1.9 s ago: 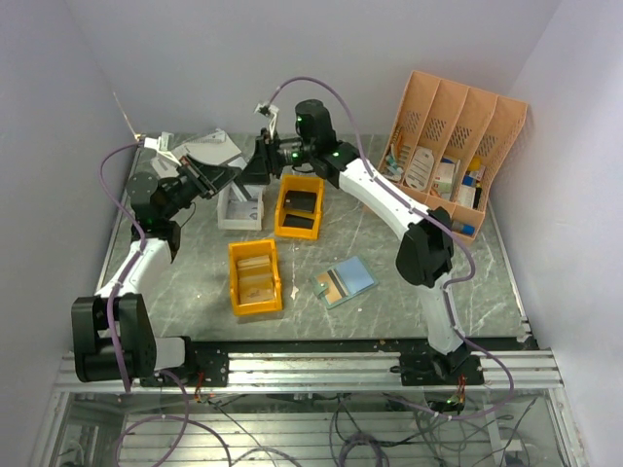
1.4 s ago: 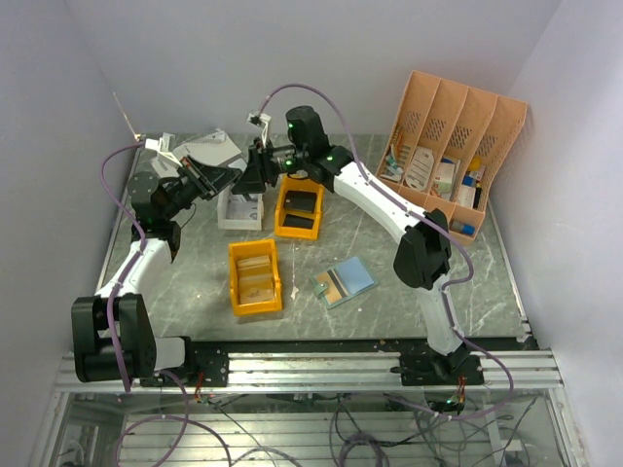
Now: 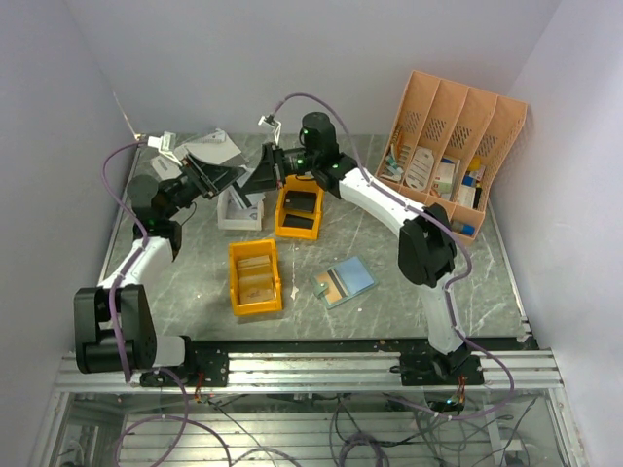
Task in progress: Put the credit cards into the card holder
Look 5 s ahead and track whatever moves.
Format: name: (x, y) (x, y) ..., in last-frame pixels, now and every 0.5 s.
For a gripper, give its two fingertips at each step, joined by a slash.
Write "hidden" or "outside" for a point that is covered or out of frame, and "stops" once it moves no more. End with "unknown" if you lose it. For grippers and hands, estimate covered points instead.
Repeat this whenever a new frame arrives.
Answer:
grey card with black stripe: (243, 193) (251, 170) (246, 172) (242, 175) (240, 177) (241, 182) (242, 183) (244, 185) (245, 185) (246, 186) (239, 185)
robot's left gripper: (242, 172)/(245, 170) (226, 183)/(228, 180) (231, 189)/(233, 186) (218, 188)/(221, 184) (225, 195)/(227, 189) (233, 194)/(233, 190) (235, 197)/(236, 192) (238, 197)/(238, 196) (239, 197)/(239, 197) (239, 196)/(239, 196) (232, 195)/(232, 195)
robot's right gripper: (241, 191)/(241, 191) (250, 175)/(250, 175) (246, 177)/(246, 177) (240, 174)/(241, 174) (240, 180)/(240, 180) (243, 186)/(243, 187) (242, 185)/(243, 185) (242, 187)/(242, 188) (242, 188)/(242, 189) (242, 188)/(243, 190) (243, 192)/(245, 194)

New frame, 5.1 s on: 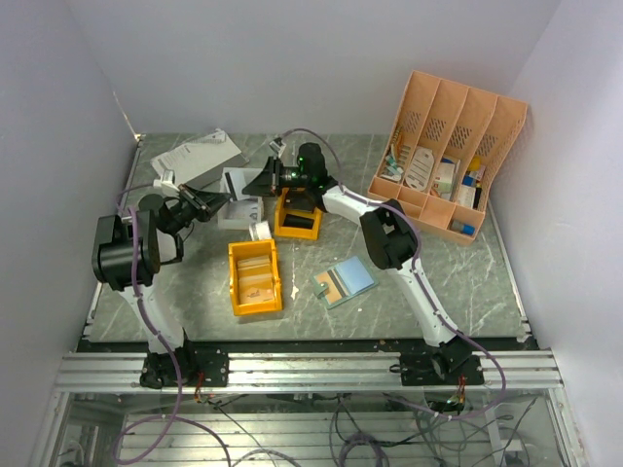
grey card with black stripe: (237, 185) (229, 182) (218, 176) (211, 176) (212, 188) (213, 193) (232, 194) (255, 194) (278, 194) (296, 194) (300, 194)
yellow bin with tan cards: (255, 277) (255, 277) (255, 277) (255, 277) (264, 276) (280, 273) (287, 270) stops
robot's left gripper: (231, 196)/(231, 196) (224, 193)/(224, 193) (209, 186)/(209, 186) (204, 188)/(204, 188) (205, 202)/(205, 202) (206, 203)/(206, 203) (225, 205)/(225, 205) (264, 208)/(264, 208) (277, 203)/(277, 203) (285, 206)/(285, 206) (272, 215)/(278, 212)
robot's right gripper: (243, 192)/(244, 192) (240, 189)/(243, 191) (245, 193)/(250, 192) (255, 218)/(255, 216) (264, 278)/(264, 277) (285, 268)/(285, 267) (301, 243)/(301, 238) (321, 222)/(324, 208) (313, 198)/(309, 194) (296, 197)/(293, 196) (298, 196)/(297, 196)

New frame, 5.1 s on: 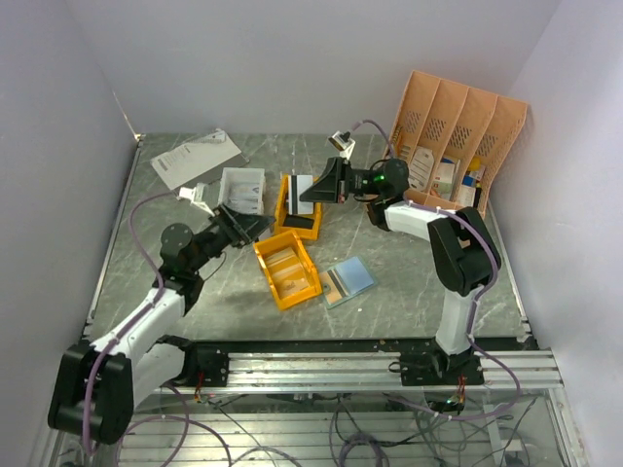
grey card with black stripe: (301, 195) (307, 198) (311, 200) (312, 200) (313, 199) (315, 197) (318, 195) (320, 193) (322, 193) (326, 195) (341, 218)
second grey card with black stripe: (261, 233) (261, 233) (261, 233) (261, 233) (261, 233) (260, 234) (256, 230) (242, 211) (232, 189) (238, 194) (239, 196)
robot's left gripper: (266, 220)/(273, 217) (239, 245)/(247, 236) (244, 246)/(250, 238) (247, 242)/(252, 235) (254, 240)/(259, 236) (258, 242)/(259, 240) (259, 238)/(259, 238) (234, 207)/(234, 207) (230, 184)/(230, 184) (225, 178)/(233, 174) (195, 178)/(221, 169)
robot's right gripper: (300, 196)/(299, 196) (307, 202)/(307, 202) (310, 203)/(310, 203) (312, 202)/(312, 201) (312, 201)/(312, 201) (314, 200)/(314, 200) (317, 198)/(317, 197) (318, 196)/(318, 196) (320, 195)/(320, 195) (323, 198)/(323, 197) (340, 218)/(341, 217)

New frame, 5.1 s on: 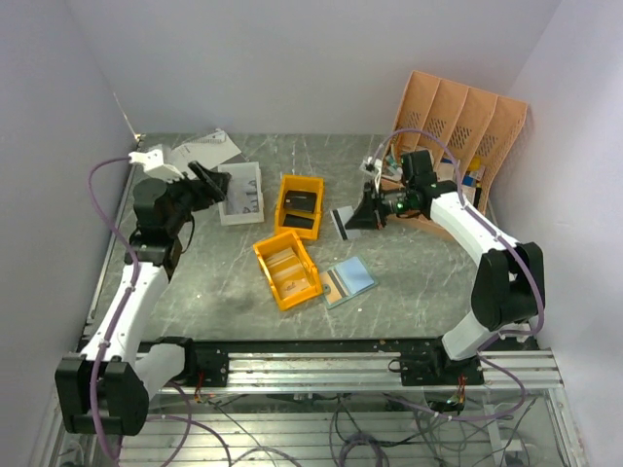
grey card with black stripe: (345, 223) (362, 240) (370, 247) (370, 248) (361, 256) (349, 267) (343, 272) (341, 274) (337, 274) (333, 278) (331, 282)
yellow bin with tan cards: (287, 270) (287, 270) (287, 270) (275, 266) (257, 261) (249, 260) stops
robot's left gripper: (208, 182)/(230, 175) (313, 264)/(324, 266) (346, 272)/(346, 272) (317, 260)/(317, 260) (284, 254)/(284, 254) (303, 263)/(314, 262) (330, 269)/(338, 268) (337, 268)/(340, 268) (335, 269)/(335, 269) (320, 281)/(320, 281) (326, 276)/(326, 276)
robot's right gripper: (345, 226)/(345, 225) (364, 257)/(364, 256) (370, 250)/(371, 250) (370, 250)/(370, 250) (360, 261)/(361, 260) (349, 269)/(349, 268) (344, 274)/(343, 273) (340, 276)/(340, 276) (338, 279)/(336, 278) (360, 261)/(361, 258) (364, 265)/(364, 265)

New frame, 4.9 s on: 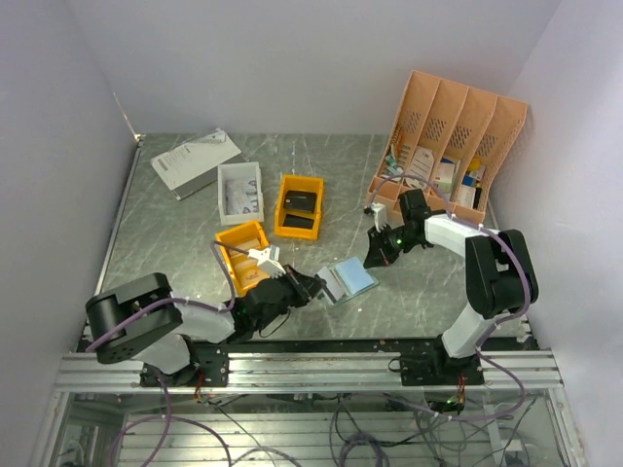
grey card with black stripe: (331, 283) (332, 280) (332, 281) (334, 280) (340, 280) (342, 282) (345, 282) (347, 280) stops
robot's left gripper: (325, 280)/(325, 280) (326, 278)/(326, 278) (329, 277)/(329, 277) (328, 277)/(328, 277) (336, 277)/(336, 277) (336, 280)/(336, 280) (340, 278)/(340, 278) (340, 277)/(340, 277) (342, 274)/(342, 274) stops

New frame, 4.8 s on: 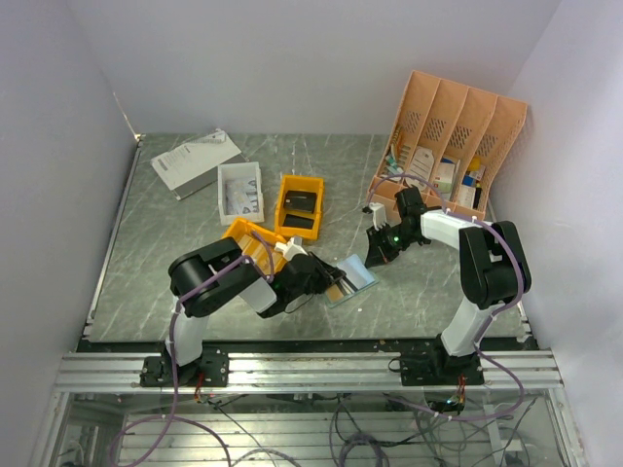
robot's left gripper: (344, 274)/(344, 273) (343, 274)/(345, 272) (344, 274)/(346, 272) (345, 274)/(347, 272) (346, 274)/(348, 272) (346, 274)/(348, 273) (346, 275)/(347, 273) (345, 275)/(347, 272) (342, 266)/(347, 264) (308, 245)/(319, 244) (296, 260)/(310, 260)
robot's right gripper: (365, 265)/(366, 264) (365, 259)/(366, 258) (351, 274)/(351, 273) (340, 287)/(339, 286) (341, 285)/(340, 284) (339, 287)/(338, 285) (344, 281)/(344, 280) (351, 276)/(351, 274) (359, 264)/(360, 255) (366, 260)/(370, 250) (367, 268)/(373, 261)

